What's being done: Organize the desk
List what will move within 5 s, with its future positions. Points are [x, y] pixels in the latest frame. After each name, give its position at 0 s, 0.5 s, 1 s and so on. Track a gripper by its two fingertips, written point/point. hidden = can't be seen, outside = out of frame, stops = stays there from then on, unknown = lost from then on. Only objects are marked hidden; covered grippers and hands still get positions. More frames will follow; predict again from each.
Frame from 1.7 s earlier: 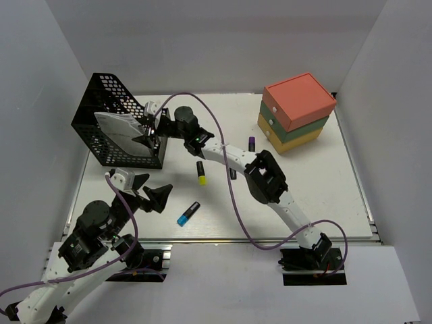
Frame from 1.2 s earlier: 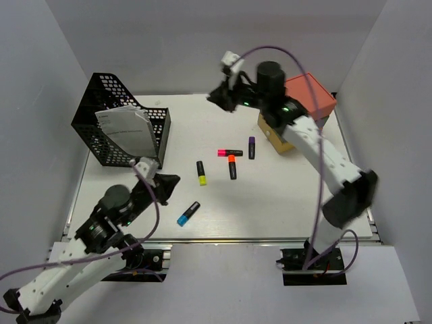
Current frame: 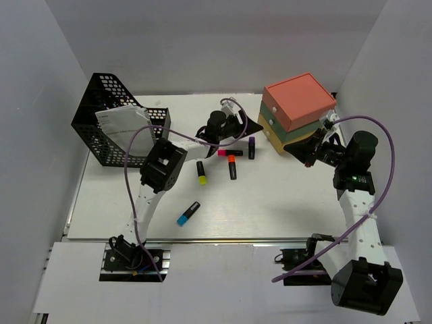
yellow drawer: [286, 132] [286, 132] [286, 132] [286, 132] [286, 132] [286, 132] [286, 132] [284, 133] [278, 136] [273, 138] [273, 138]
robot's left gripper: [254, 131]/[262, 128] [262, 132]/[266, 126] [262, 131]/[266, 126] [263, 132]/[267, 127] [265, 133]/[269, 129] [266, 135]/[269, 130] [268, 135]/[270, 132] [268, 135]/[269, 133] [257, 144]/[259, 141] [251, 143]/[255, 137] [246, 136]/[246, 136]

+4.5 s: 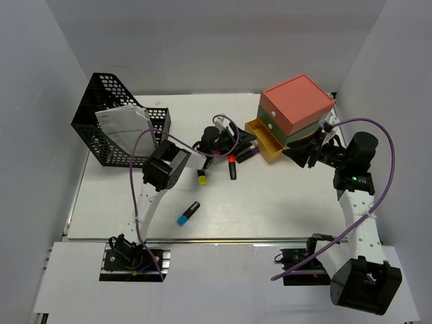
purple highlighter: [248, 155] [248, 155] [248, 155] [248, 155] [248, 155] [249, 146] [256, 135] [262, 132] [267, 138] hidden hidden
robot's left gripper: [251, 143]/[255, 137] [246, 136]/[246, 136] [248, 146]/[256, 152] [246, 150]/[253, 159] [246, 152]/[250, 156] [248, 144]/[252, 148] [256, 131]/[261, 129] [259, 124]/[263, 119] [261, 131]/[265, 124] [263, 131]/[263, 131] [216, 131]/[227, 135]
robot's right gripper: [283, 149]/[287, 144] [283, 151]/[284, 151] [283, 153]/[283, 152] [283, 153]/[284, 152] [283, 153]/[284, 152] [283, 153]/[284, 152] [283, 153]/[284, 152] [283, 153]/[284, 152] [284, 153]/[284, 151] [283, 154]/[284, 152] [253, 166]/[253, 166]

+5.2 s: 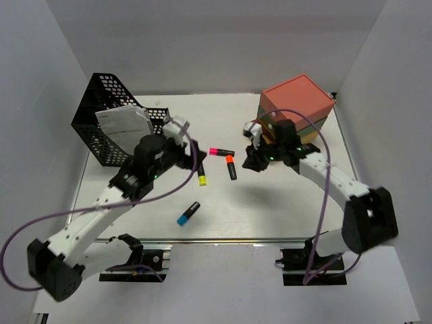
orange highlighter: [232, 167] [232, 167] [233, 166] [245, 152] [265, 142] [272, 142] stops
blue highlighter: [188, 213] [188, 213] [188, 213] [188, 213] [188, 213] [188, 213] [188, 213] [191, 210] [196, 204] [216, 183] [254, 140]
robot's left gripper: [187, 144]/[205, 152] [158, 160]/[180, 168] [159, 161]/[181, 170] [180, 172]/[181, 172] [188, 181]/[191, 183] [185, 178]/[196, 188] [198, 190]/[198, 190] [189, 199]/[201, 210] [188, 210]/[193, 215] [215, 177]/[220, 180] [257, 138]/[262, 137]
robot's right gripper: [242, 165]/[244, 162] [224, 167]/[236, 159] [231, 167]/[235, 165] [237, 159]/[241, 155] [260, 141]/[264, 138] [263, 139]/[271, 132] [250, 155]/[250, 155] [251, 179]/[251, 178] [260, 170]/[260, 169] [274, 158]/[274, 158] [301, 137]/[301, 137]

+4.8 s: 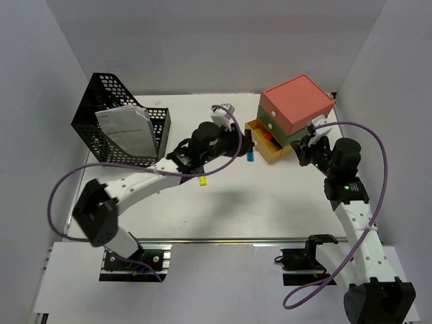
blue highlighter: [249, 146] [260, 132] [264, 136] [266, 142] [265, 142] [265, 142] hidden hidden [265, 142] stops
pink highlighter: hidden hidden hidden hidden [222, 152] [222, 152] [222, 152] [222, 152] [234, 151] hidden hidden
robot's left gripper: [247, 142]/[253, 143] [258, 129]/[261, 127] [262, 129]/[266, 124] [260, 126]/[262, 124] [225, 132]/[228, 133] [177, 159]/[195, 170] [170, 156]/[190, 168] [172, 157]/[191, 169] [178, 162]/[195, 173] stops
robot's right gripper: [291, 142]/[291, 142] [306, 136]/[306, 136] [309, 135]/[309, 135] [286, 150]/[286, 150] [259, 163]/[259, 163] [222, 137]/[228, 121] [218, 156]/[223, 142] [220, 156]/[223, 149] [233, 154]/[235, 150] [258, 140]/[263, 136] [261, 142]/[269, 134]

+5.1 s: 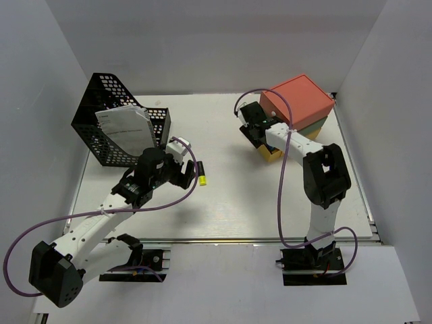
yellow highlighter: [201, 173] [201, 173] [201, 173] [201, 173] [201, 173] [201, 173] [227, 164] [258, 148] [261, 134] [261, 131] [263, 134]
robot's left gripper: [179, 162]/[195, 174] [179, 162]/[196, 174] [181, 164]/[199, 173] [183, 168]/[203, 170] [192, 170]/[203, 169] [196, 172]/[204, 171] [216, 168]/[222, 169] [260, 148]/[263, 147] [260, 133]/[262, 129] [262, 128]/[263, 124] [263, 133]/[266, 127]
robot's right gripper: [260, 141]/[269, 134] [255, 140]/[255, 140] [243, 156]/[244, 153] [247, 168]/[247, 168] [270, 154]/[270, 154] [277, 151]/[277, 151] [279, 151]/[279, 151] [286, 149]/[286, 149] [290, 148]/[290, 148] stops

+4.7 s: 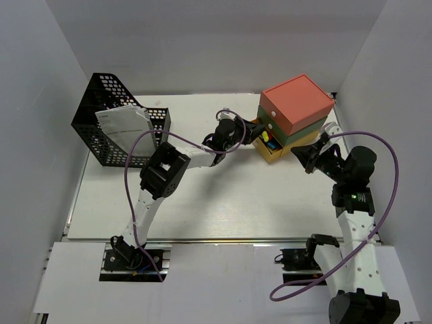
yellow highlighter: [261, 131] [264, 136] [266, 140] [266, 140] hidden [266, 140] hidden hidden hidden hidden hidden
yellow drawer: [273, 138] [273, 138] [273, 138] [273, 138] [273, 138] [273, 138] [279, 137] [283, 135] stops
robot's left gripper: [262, 130]/[264, 126] [263, 134]/[266, 127] [262, 133]/[265, 127] [235, 143]/[235, 143] [196, 142]/[208, 149] [175, 148]/[192, 154] [172, 146]/[190, 152] [171, 146]/[190, 152] [170, 147]/[190, 153] [177, 149]/[195, 161] [180, 150]/[198, 163]
robot's right gripper: [292, 148]/[292, 148] [292, 148]/[292, 148] [289, 151]/[289, 151] [270, 169]/[270, 169] [247, 155]/[247, 155] [254, 152]/[254, 152] [265, 147]/[265, 147] [275, 140]/[275, 140] [256, 151]/[256, 151] [262, 163]/[272, 151] [287, 161]/[309, 154]

